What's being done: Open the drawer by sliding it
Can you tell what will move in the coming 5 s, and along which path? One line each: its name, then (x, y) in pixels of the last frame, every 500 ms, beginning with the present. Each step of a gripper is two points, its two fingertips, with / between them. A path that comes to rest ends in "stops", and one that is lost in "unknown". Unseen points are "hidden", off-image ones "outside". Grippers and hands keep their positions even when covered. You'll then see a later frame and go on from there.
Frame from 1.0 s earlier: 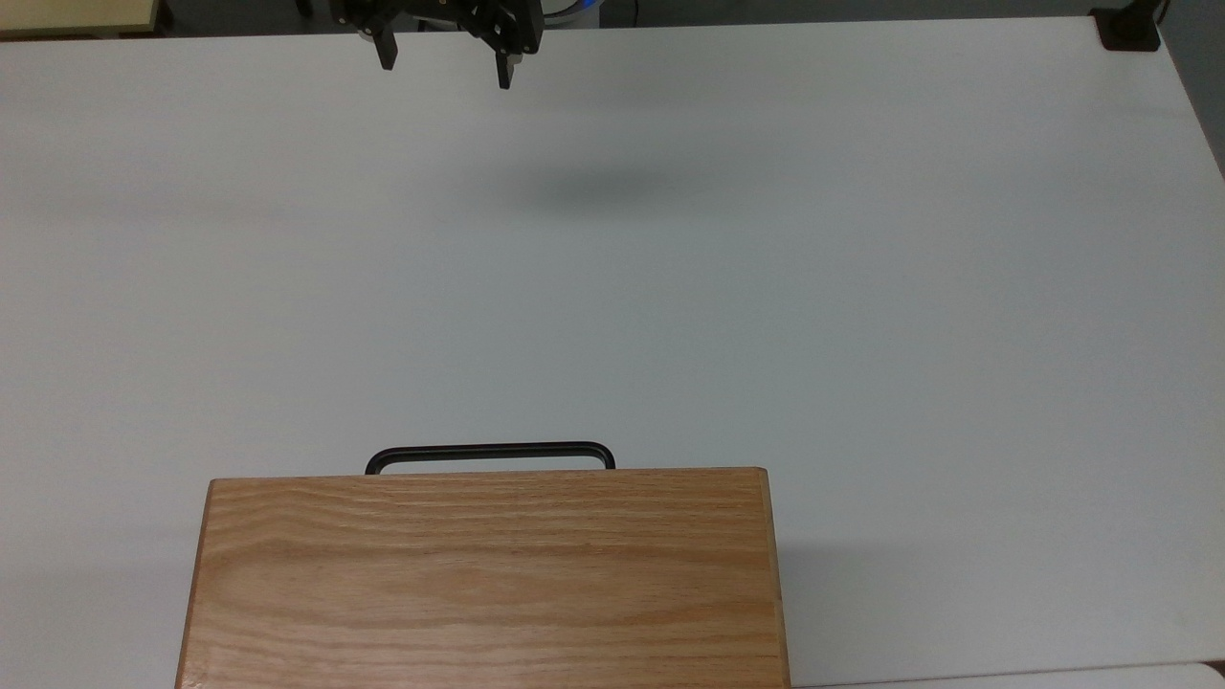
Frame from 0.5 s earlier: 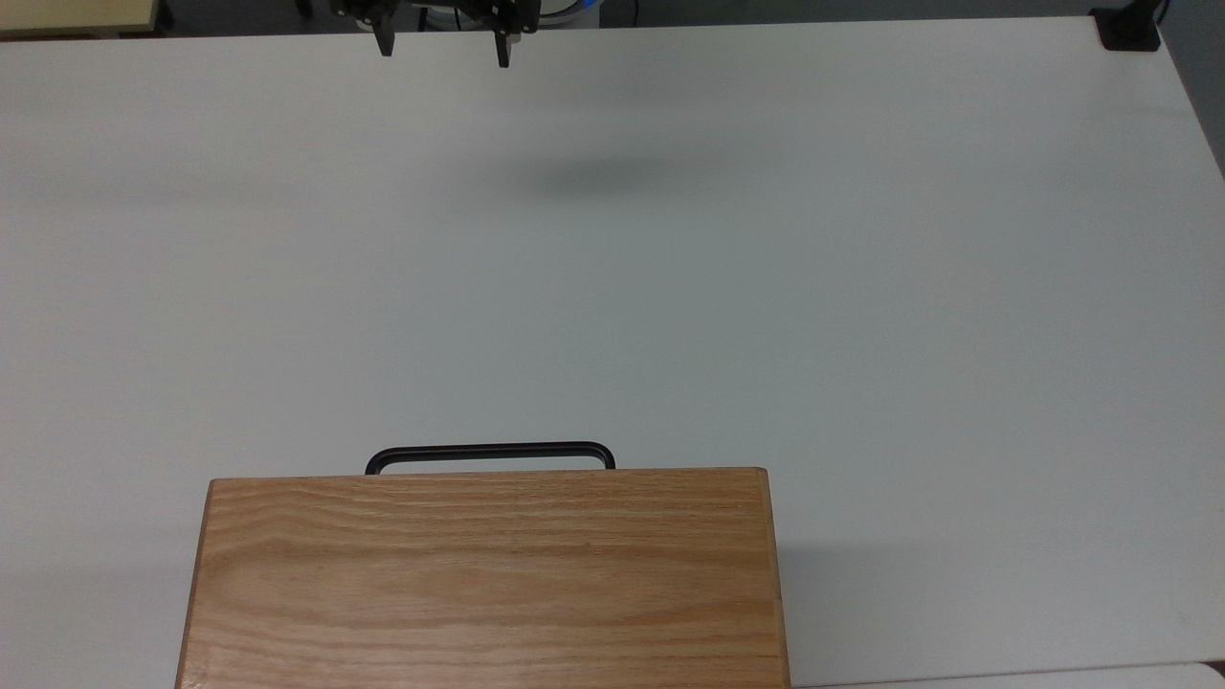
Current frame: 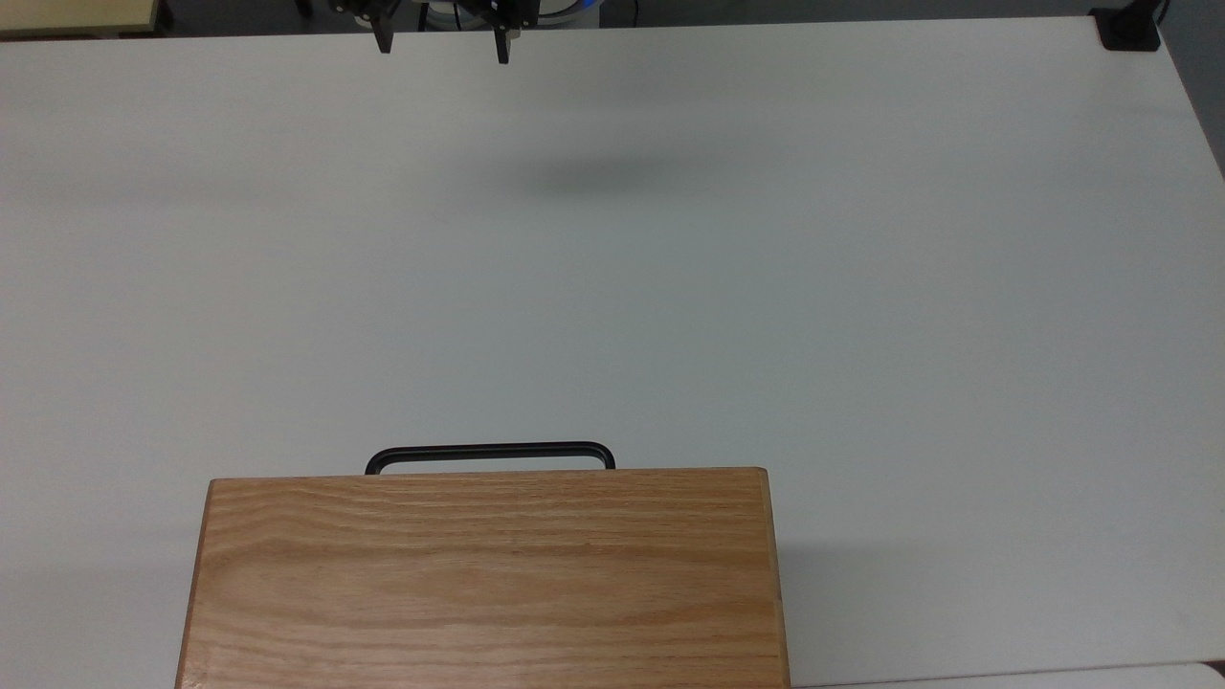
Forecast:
wooden drawer with black handle: (490, 674) (490, 674) (490, 674) (490, 674) (490, 674) (490, 674) (490, 658) (492, 539) (493, 423) (494, 371) (495, 327)
gripper: (397, 47)/(502, 56) (428, 106)/(531, 114) (462, 237)/(534, 280) (513, 369)/(545, 416) (508, 432)/(517, 463) (499, 454)/(501, 464) (498, 451)/(501, 461) (499, 330)/(504, 340) (498, 214)/(506, 225) (489, 186)/(499, 197) (469, 128)/(542, 153)

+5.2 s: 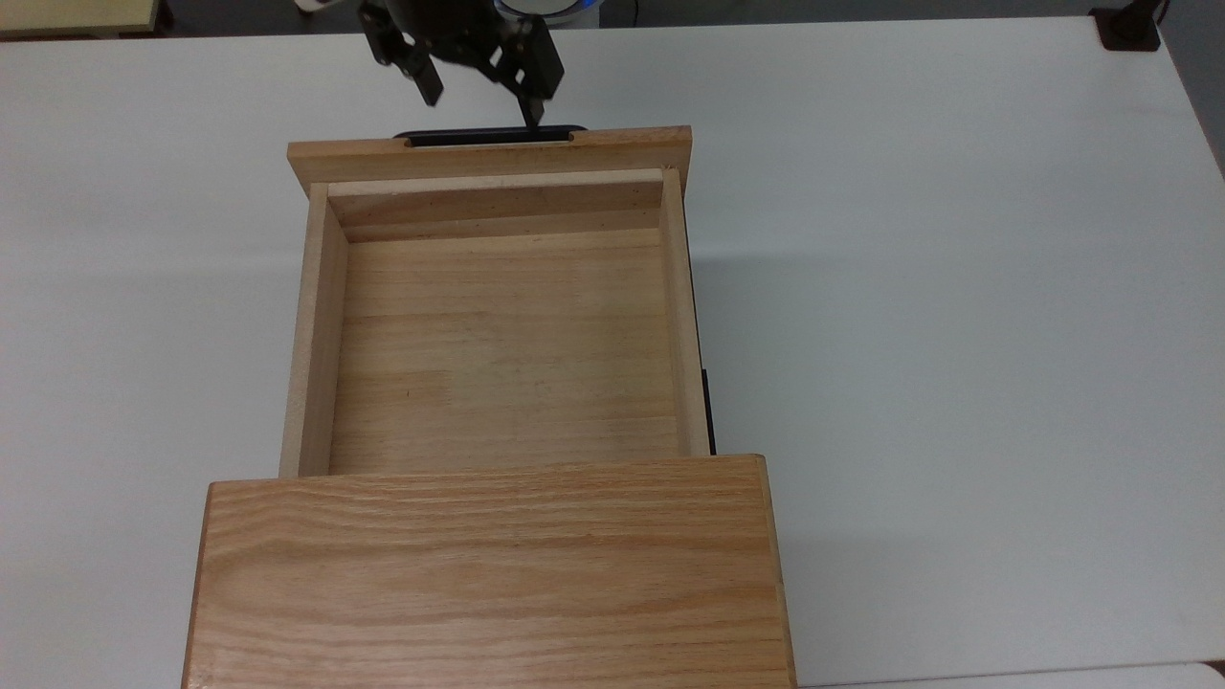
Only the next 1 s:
gripper: (445, 102)/(534, 123) (416, 63)/(516, 74) (373, 44)/(479, 49)

